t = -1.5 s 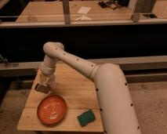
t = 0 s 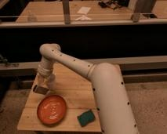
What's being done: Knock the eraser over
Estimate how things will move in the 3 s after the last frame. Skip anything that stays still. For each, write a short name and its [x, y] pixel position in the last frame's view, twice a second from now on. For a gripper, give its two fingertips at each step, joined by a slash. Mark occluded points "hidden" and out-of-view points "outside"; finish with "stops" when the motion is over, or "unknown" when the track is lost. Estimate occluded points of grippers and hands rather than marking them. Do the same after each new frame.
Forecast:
dark whiteboard eraser: [41, 90] [40, 90] [40, 94] [36, 106] stops
robot's right gripper: [43, 87]/[38, 84] [43, 88]/[36, 84] [43, 89]/[35, 84] [43, 90]/[35, 86] stops

